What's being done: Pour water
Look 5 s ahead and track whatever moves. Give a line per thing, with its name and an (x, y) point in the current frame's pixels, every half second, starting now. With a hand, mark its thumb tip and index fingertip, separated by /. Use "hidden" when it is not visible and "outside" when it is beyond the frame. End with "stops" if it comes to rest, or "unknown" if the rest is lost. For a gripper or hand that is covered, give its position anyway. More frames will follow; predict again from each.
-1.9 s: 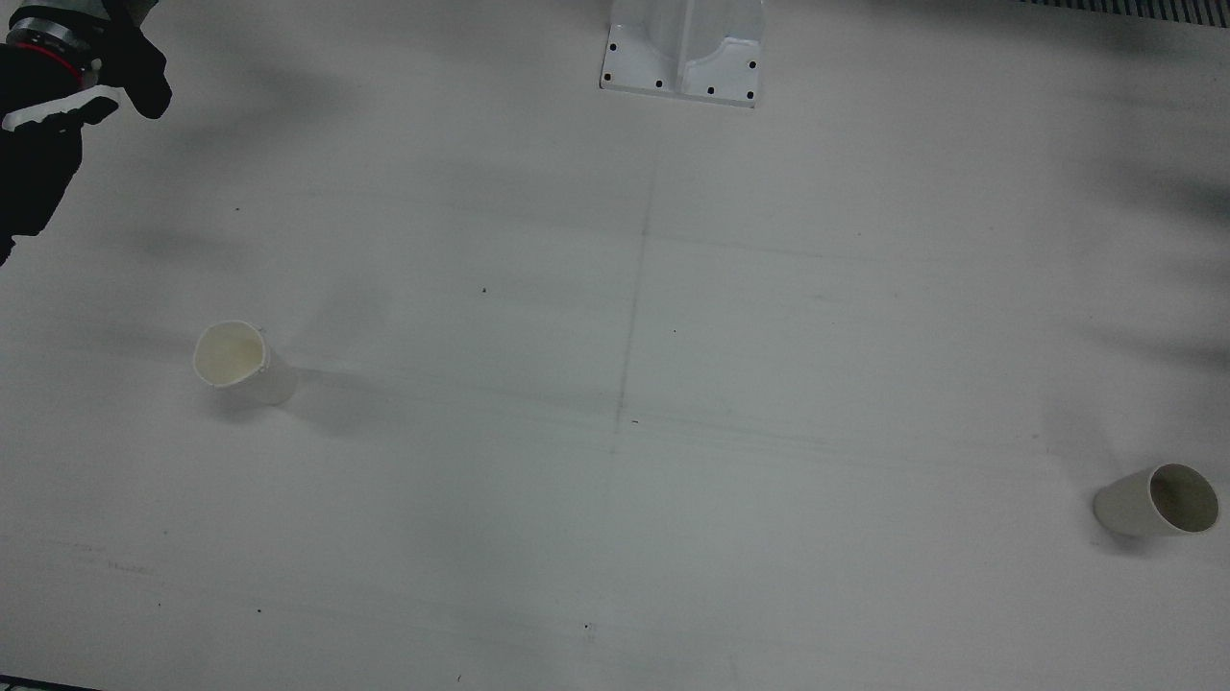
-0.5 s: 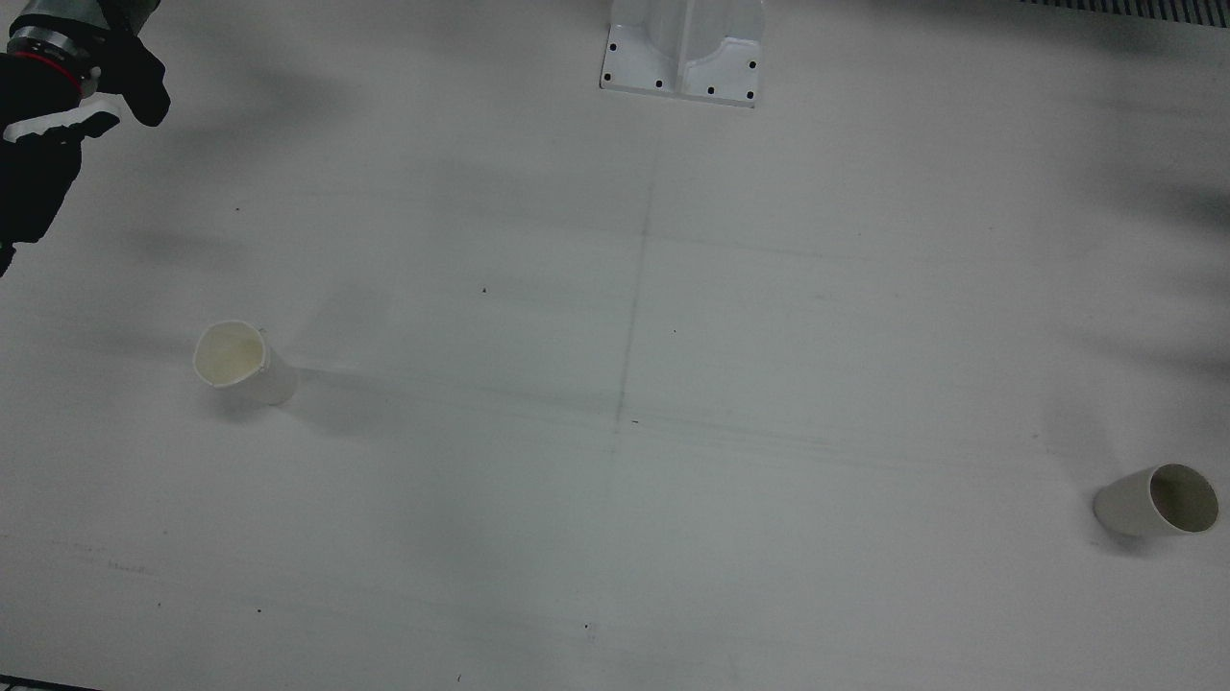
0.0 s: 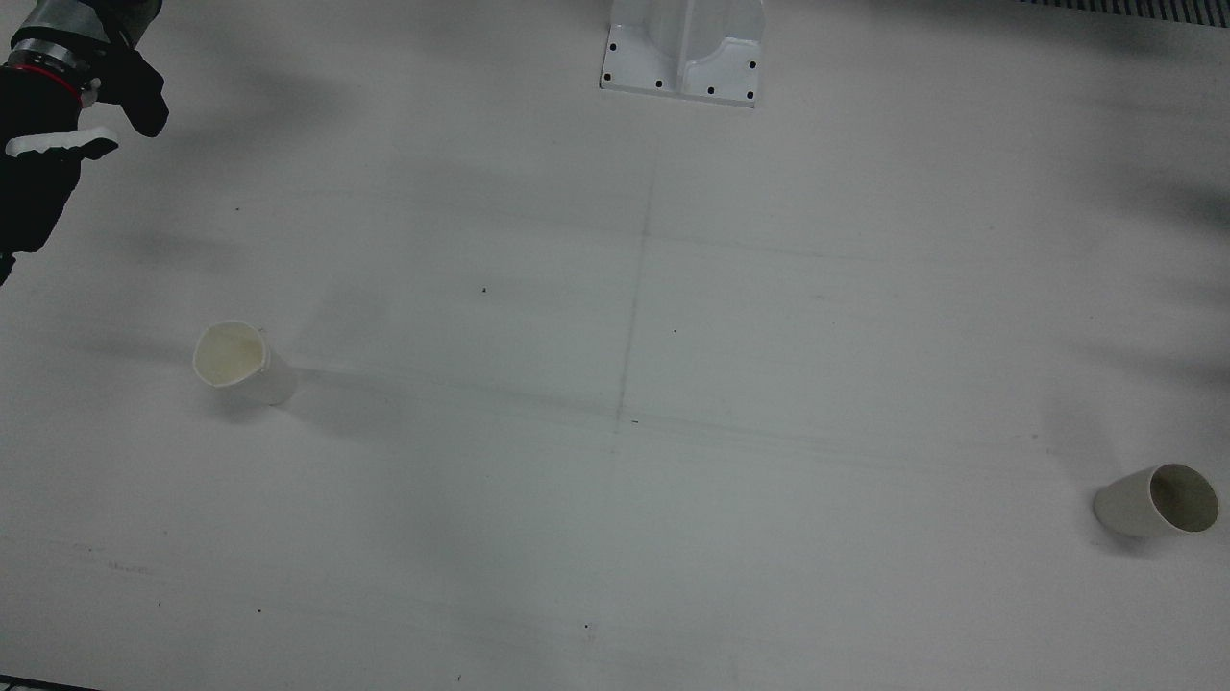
left robot hand: (119, 140)/(0, 286) (134, 237)/(0, 360) (156, 276)/(0, 422) (169, 262)/(1, 439) (171, 244)/(1, 431) (159, 233)/(1, 403) (131, 230)/(0, 359) (126, 229)/(0, 352) (124, 228)/(0, 351) (126, 228)/(0, 355) (139, 236)/(2, 380)
right robot hand: outside outside outside outside outside outside (1172, 395)/(1222, 572) (1151, 408)/(1197, 580) (1138, 428)/(1172, 566) (1131, 453)/(1147, 534) (1136, 455)/(1152, 522)

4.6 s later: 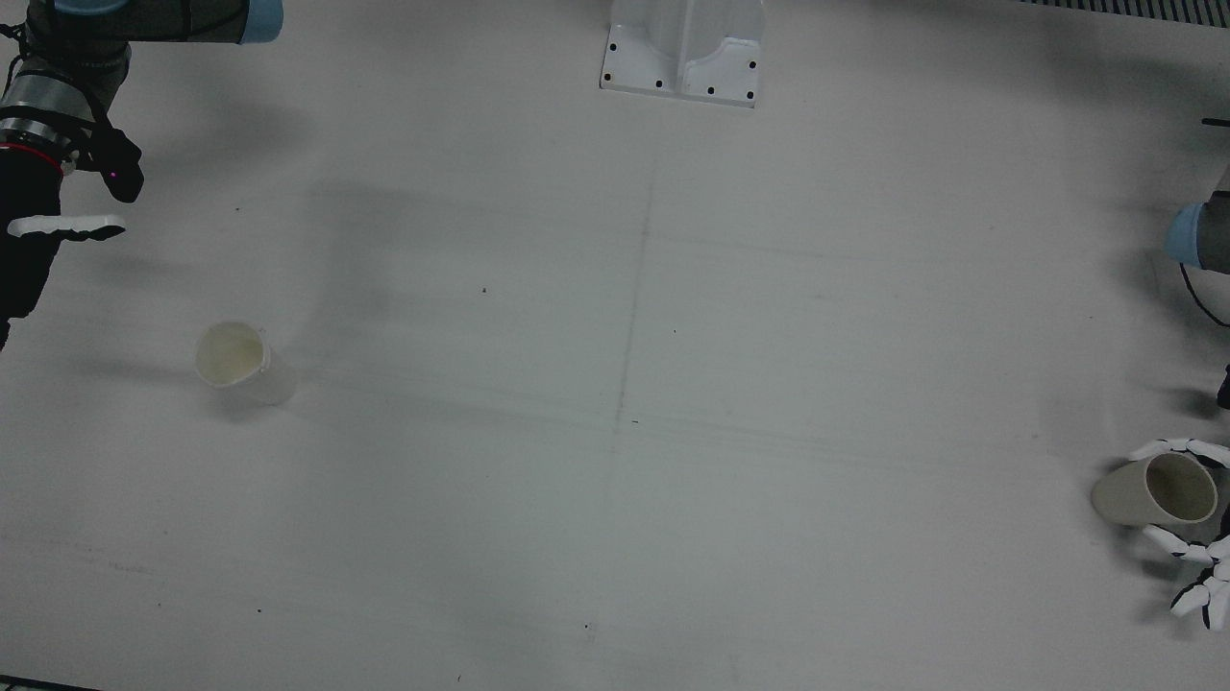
beige cup: (1155, 491) (1170, 485) (1184, 479) (1197, 473) (1199, 468) (1208, 466) (1217, 464) stops
left robot hand: (127, 228)/(0, 355) (141, 237)/(2, 384) (155, 246)/(4, 412) (172, 256)/(9, 439) (211, 280)/(45, 448) (244, 293)/(116, 441) (277, 306)/(187, 433) (303, 313)/(235, 431) (308, 305)/(221, 441) (309, 313)/(227, 431) (309, 334)/(248, 406)
right robot hand: (1130, 457)/(1144, 530) (1137, 455)/(1154, 521) (1145, 453)/(1163, 513) (1151, 450)/(1172, 504) (1153, 443)/(1174, 497) (1163, 440)/(1185, 494) (1174, 438)/(1197, 491) (1182, 436)/(1205, 489) stops

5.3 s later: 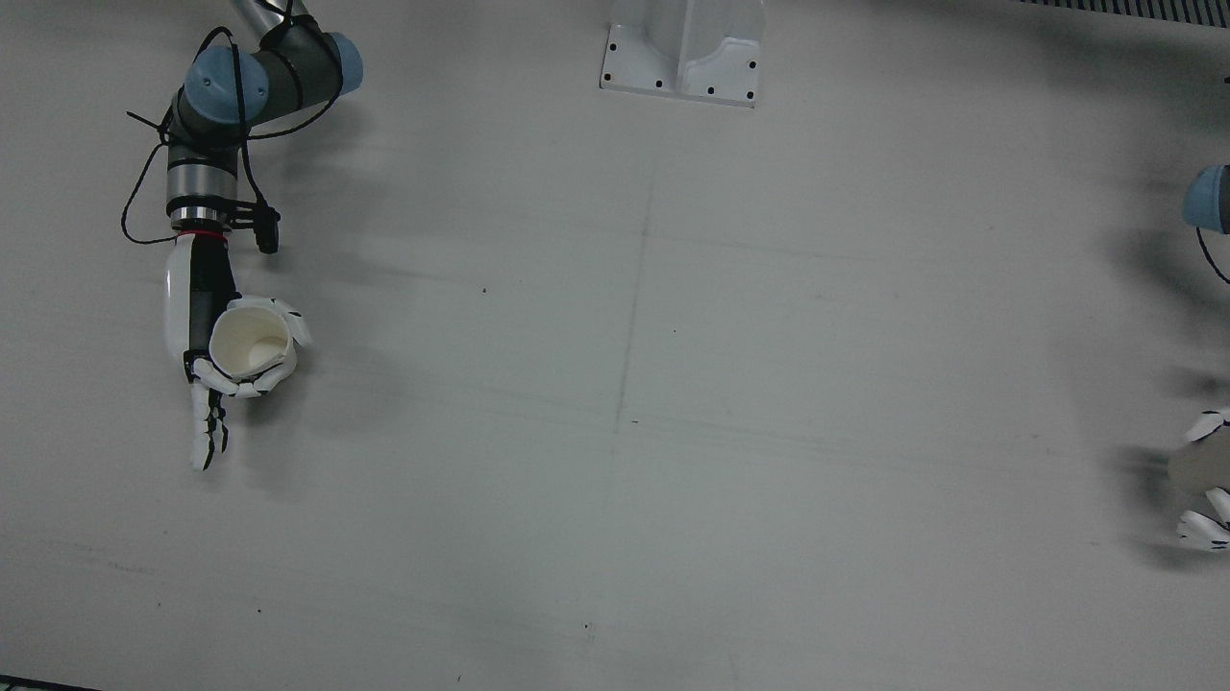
white translucent cup: (256, 349) (248, 337) (240, 324) (249, 302) (395, 211) (459, 155) (412, 146) (365, 138) (274, 193) (183, 248) (145, 301)
beige cup: (1226, 463) (1070, 426) (914, 389) (766, 349) (671, 278) (618, 239) (619, 240) (625, 244) (775, 325) (925, 405) (1045, 448)
left robot hand: (309, 345)/(259, 392) (312, 334)/(253, 384) (315, 323)/(247, 376) (331, 305)/(261, 358) (456, 233)/(424, 262) (505, 189)/(496, 207) (456, 182)/(446, 206) (405, 176)/(395, 207) (325, 210)/(295, 253) (246, 244)/(194, 299) (207, 279)/(141, 349)
right robot hand: (1186, 438)/(1209, 491) (1034, 397)/(1045, 460) (882, 356)/(881, 429) (740, 312)/(725, 393) (675, 242)/(625, 317) (639, 202)/(570, 276) (640, 204)/(571, 278) (645, 208)/(577, 282) (769, 291)/(732, 365) (893, 375)/(887, 448) (1011, 419)/(1018, 491)

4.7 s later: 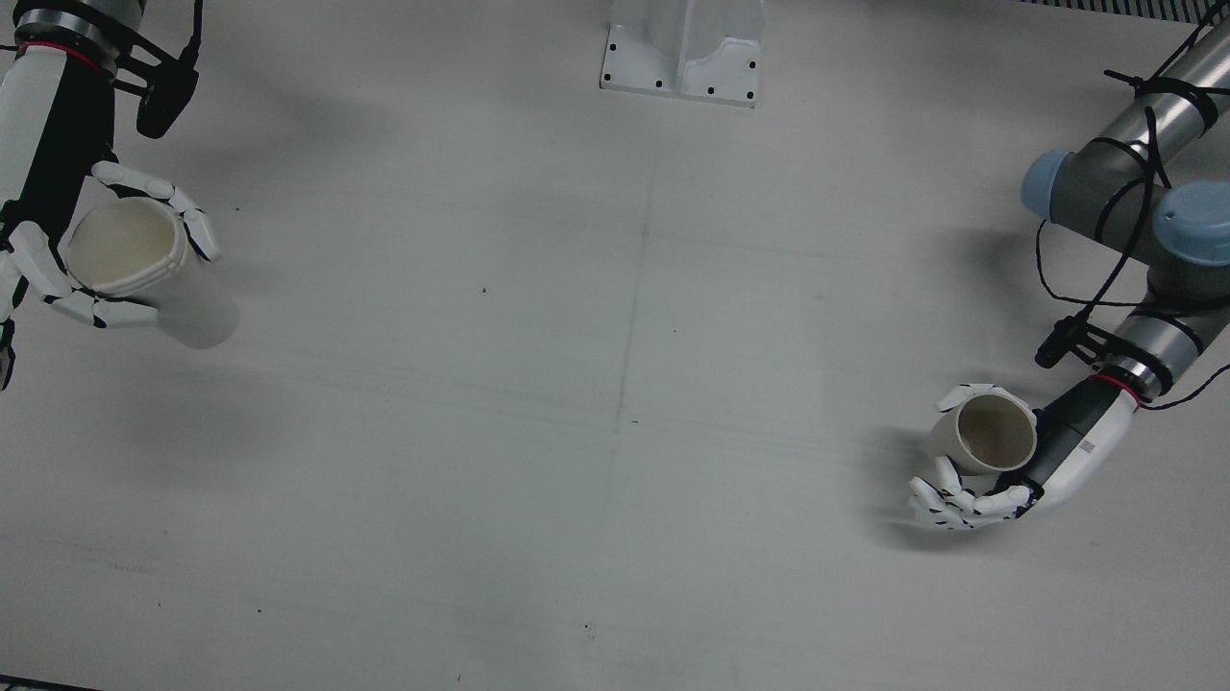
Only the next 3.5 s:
white translucent cup: (148, 269) (144, 321) (140, 372) (138, 393) stops
beige cup: (982, 436) (1084, 455) (1185, 474) hidden hidden hidden hidden (1224, 480)
left robot hand: (215, 257)/(156, 317) (202, 292)/(133, 369) (190, 327)/(109, 421) (184, 341)/(96, 442) stops
right robot hand: (940, 407)/(946, 480) (1054, 427)/(1063, 497) (1168, 447)/(1181, 515) outside outside outside outside (1197, 451)/(1228, 511)

